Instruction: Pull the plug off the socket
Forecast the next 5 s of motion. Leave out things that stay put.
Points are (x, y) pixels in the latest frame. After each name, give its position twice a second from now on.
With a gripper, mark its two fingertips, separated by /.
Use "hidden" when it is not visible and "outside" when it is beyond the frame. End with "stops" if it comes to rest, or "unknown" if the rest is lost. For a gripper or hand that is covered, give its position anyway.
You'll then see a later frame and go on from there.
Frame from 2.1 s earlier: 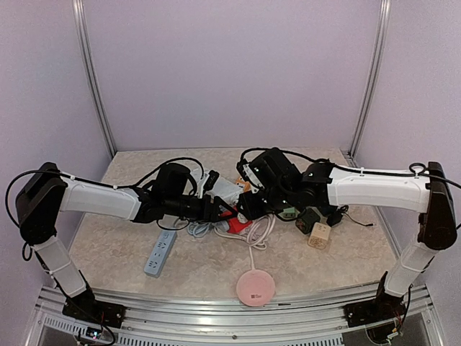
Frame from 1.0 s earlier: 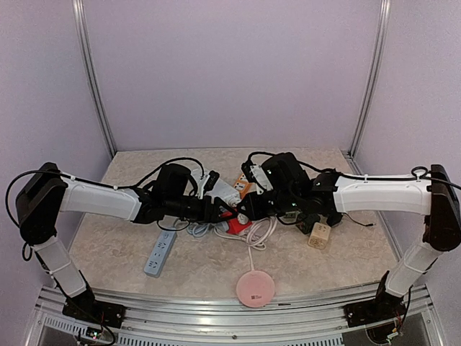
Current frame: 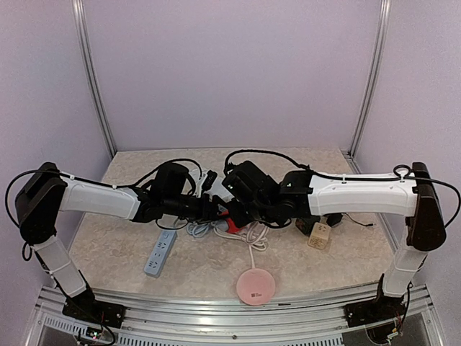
robot's right gripper: (236, 208)/(239, 206) (241, 204)/(244, 203) (242, 204)/(245, 203) (240, 207)/(243, 206) (242, 205)/(245, 204) (242, 205)/(245, 204) (237, 209)/(241, 207) (241, 206)/(244, 204) (244, 204)/(247, 203) (239, 198)/(242, 197) (238, 192)/(241, 191)

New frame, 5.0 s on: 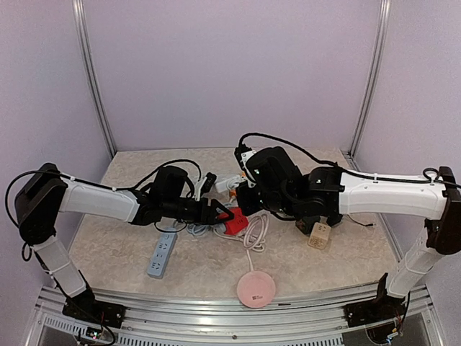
red cube socket: (233, 221) (210, 215) (203, 207) (195, 200) (191, 195) (191, 194) (192, 194) (193, 192) (195, 189) (196, 186) (193, 181)
white power strip: (216, 186) (241, 170) (254, 172) (268, 174) (274, 176) stops
pink round power strip: (256, 289) (240, 282) (232, 275) (223, 268) (218, 264) (217, 263) (217, 263) (219, 259) (222, 254) (224, 249) (220, 235)
light blue power strip: (162, 254) (154, 256) stops
orange power strip: (243, 186) (241, 186) (243, 190) (245, 193) stops
robot's left gripper: (221, 217)/(232, 216) (198, 211)/(208, 210) (183, 196)/(191, 193) (181, 193)/(188, 191) (180, 192)/(187, 190) (180, 191)/(187, 189) (182, 192)/(189, 191) (184, 189)/(191, 186) (186, 186)/(193, 181) (185, 184)/(191, 180) (184, 183)/(187, 176)
robot's right gripper: (239, 191)/(242, 189) (274, 154)/(278, 153) (308, 142)/(312, 141) (297, 185)/(300, 185) (278, 207)/(281, 207) (273, 208)/(283, 208) (270, 199)/(290, 197) (246, 174)/(267, 166) (199, 193)/(220, 182) (229, 195)/(237, 194) (231, 193)/(246, 190)

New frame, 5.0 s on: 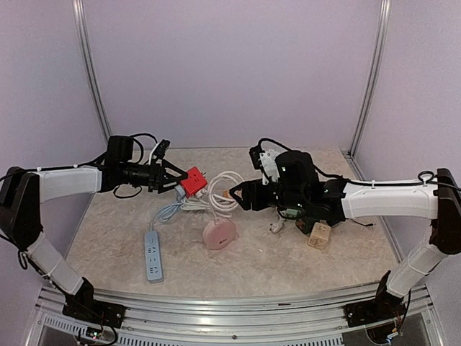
pink round power strip: (220, 234) (218, 231) (218, 234) (214, 237) (211, 241) (206, 240) (200, 239) (202, 241) (204, 241) (200, 241) (197, 242)
robot's right gripper: (231, 192)/(248, 188) (235, 212)/(253, 200) (227, 201)/(243, 189) (208, 204)/(223, 189) (201, 202)/(214, 190) (197, 199)/(211, 188) (198, 195)/(208, 187) (197, 197)/(207, 189) stops

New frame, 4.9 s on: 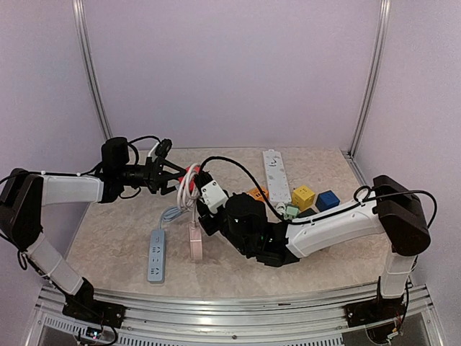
red cube socket: (190, 180) (190, 180) (191, 180) (191, 181) (190, 182) (189, 181) (189, 181) (189, 182) (188, 181) (184, 176) (181, 174)
pink round power strip: (195, 241) (206, 243) (202, 243) (201, 243) (204, 243) (201, 243) (199, 243) (200, 244) (203, 244) (212, 237) (230, 226)
robot's left gripper: (187, 181)/(184, 172) (186, 184)/(184, 175) (186, 184)/(184, 175) (186, 183)/(185, 174) (185, 186)/(184, 177) (185, 184)/(183, 176) (184, 184)/(183, 175) (184, 184)/(182, 176) (183, 184)/(181, 176) (174, 176)/(175, 168) (172, 176)/(174, 168)
robot's right gripper: (197, 198)/(207, 191) (197, 201)/(206, 193) (199, 200)/(208, 192) (198, 199)/(209, 193) (197, 205)/(206, 196) (198, 202)/(207, 194) (198, 201)/(208, 194) (197, 205)/(205, 196) (197, 204)/(206, 195) (218, 192)/(228, 186) (237, 180)/(248, 174)

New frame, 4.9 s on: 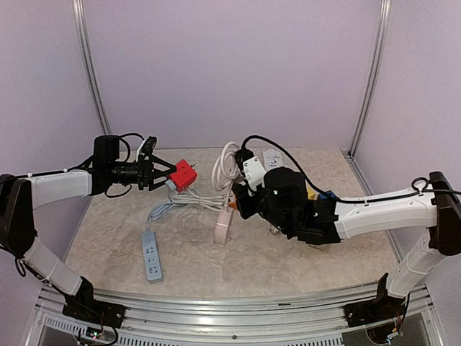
red cube socket: (182, 174) (179, 171) (178, 169) (178, 171) (180, 172) (193, 181) (201, 184) (204, 186) (204, 186) (206, 187) (231, 184)
pink round power strip: (223, 226) (248, 224) (257, 223) (251, 222) (250, 222) (250, 223) (251, 223) hidden hidden hidden (251, 224)
light blue power strip: (151, 257) (150, 256) (150, 256) (150, 256) (150, 256) (155, 256) (157, 256) (158, 256) (158, 256) (158, 257) (164, 258)
robot's left gripper: (173, 177)/(175, 169) (169, 171)/(171, 163) (169, 171)/(171, 163) (169, 172)/(171, 165) (170, 173)/(172, 166) (187, 181)/(187, 175) (194, 184)/(195, 180) (195, 184)/(196, 180) (195, 184)/(196, 180) (195, 185)/(197, 181) (177, 157)/(188, 164)
robot's right gripper: (232, 184)/(242, 178) (272, 184)/(282, 181) (279, 197)/(288, 194) (283, 198)/(295, 195) (281, 197)/(304, 191) (255, 182)/(277, 165) (205, 211)/(229, 188) (196, 206)/(219, 187) (195, 201)/(215, 186) (198, 200)/(217, 187) (224, 196)/(241, 185)

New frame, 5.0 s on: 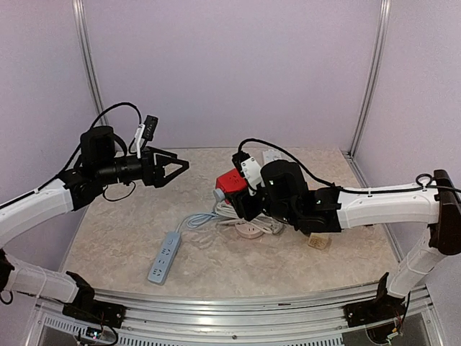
red cube socket: (233, 184) (241, 182) stops
robot's left gripper: (177, 157)/(188, 165) (191, 171)/(216, 187) (214, 188)/(237, 207) (217, 191)/(233, 205) (216, 186)/(231, 199) (222, 186)/(232, 196) (223, 186)/(232, 195) stops
robot's right gripper: (227, 194)/(244, 184) (235, 188)/(253, 180) (235, 189)/(252, 182) (235, 190)/(252, 182) (234, 190)/(251, 183) (234, 190)/(251, 183) (234, 190)/(251, 182) (235, 190)/(252, 182) (235, 193)/(251, 183) (236, 190)/(252, 182) (238, 188)/(256, 181)

